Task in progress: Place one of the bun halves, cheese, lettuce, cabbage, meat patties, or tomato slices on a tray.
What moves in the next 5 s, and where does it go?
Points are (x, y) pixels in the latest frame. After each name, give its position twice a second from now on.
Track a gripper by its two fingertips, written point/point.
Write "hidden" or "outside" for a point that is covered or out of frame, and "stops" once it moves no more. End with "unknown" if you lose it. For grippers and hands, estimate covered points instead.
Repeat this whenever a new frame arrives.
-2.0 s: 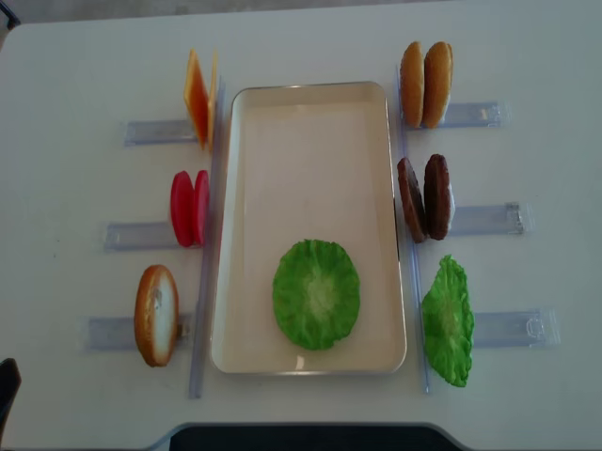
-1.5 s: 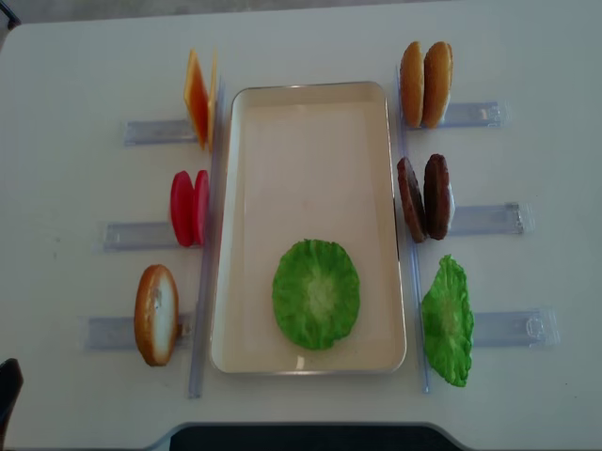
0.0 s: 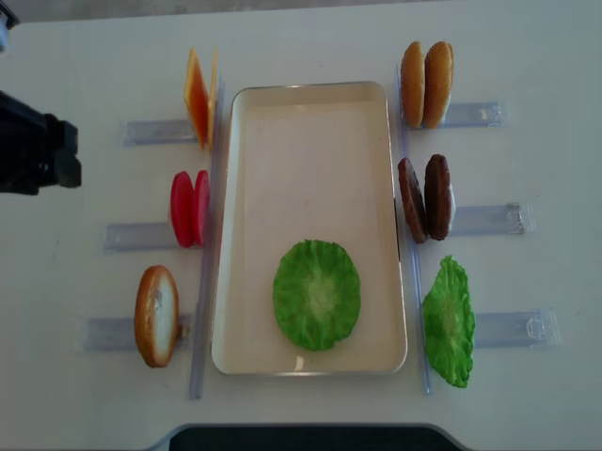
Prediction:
black robot gripper: (77, 184)/(34, 193) (102, 142)/(64, 151) (117, 146)/(80, 155) (189, 158)/(151, 163) (201, 170)/(164, 174) (211, 182)/(174, 185) (220, 194)/(184, 196) (217, 202)/(187, 203) (213, 209)/(188, 210) (209, 216)/(189, 216) (202, 216)/(192, 214)

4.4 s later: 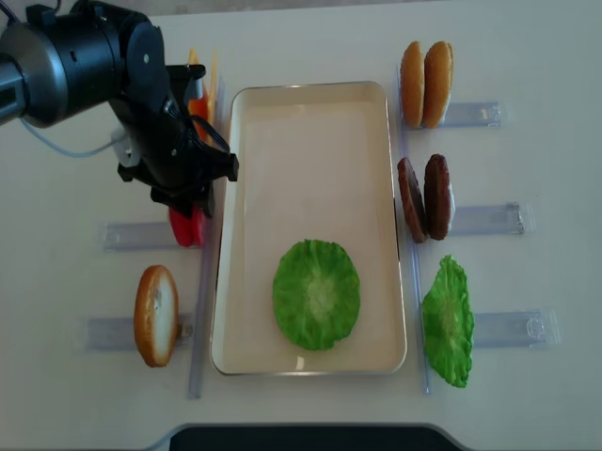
red tomato slice: (199, 208) (198, 207) (197, 198) (194, 181) (191, 163) (192, 154) (210, 174) (227, 195) (253, 209) (318, 199) (309, 244)
black robot gripper: (210, 216)/(189, 216) (203, 216)/(191, 215) (199, 204)/(190, 202) (196, 187)/(187, 184) (192, 169)/(183, 167) (192, 159)/(183, 158) (209, 181)/(200, 182) (225, 203)/(217, 206) (251, 219)/(243, 224) (315, 207)/(307, 213) (306, 252)/(299, 257)

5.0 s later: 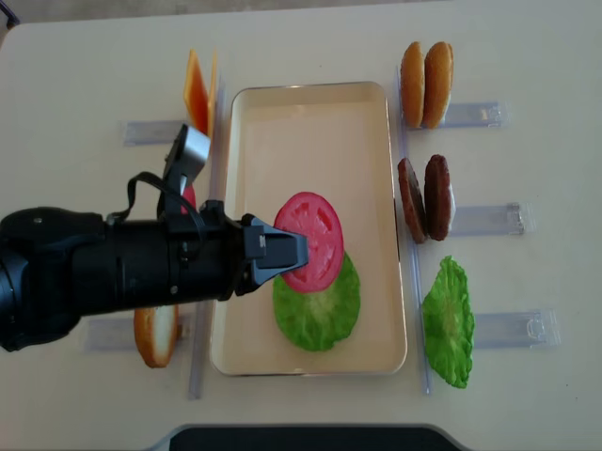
red tomato slice: (309, 242) (309, 258) (320, 271) (329, 285) (328, 287) (326, 286) (325, 285) (321, 284) (318, 285) (315, 287) (313, 288)
black robot gripper: (306, 251)/(299, 256) (307, 265)/(300, 270) (318, 277)/(311, 281) (326, 289)/(319, 294) (326, 291)/(319, 296) (324, 291)/(317, 296) (324, 290)/(316, 295) (328, 289)/(312, 298) (317, 266)/(299, 277) (298, 231)/(281, 243) (243, 208)/(215, 216)

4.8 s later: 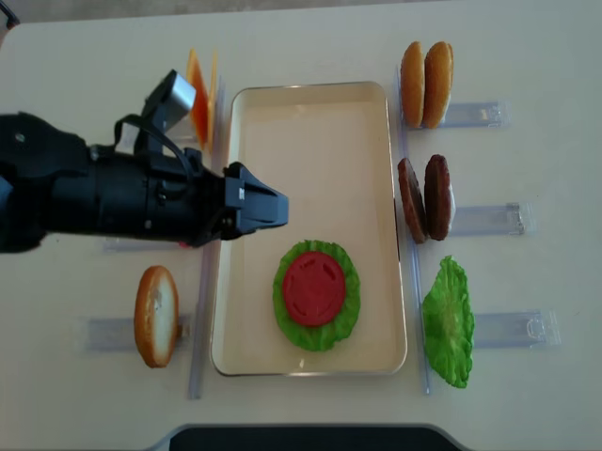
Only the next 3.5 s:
black robot gripper: (287, 210)/(270, 223) (178, 206)/(134, 207) (129, 201)/(77, 195) (89, 201)/(39, 196) (47, 201)/(0, 198) (36, 252)/(0, 261) (42, 302)/(1, 304) (47, 350)/(3, 346)

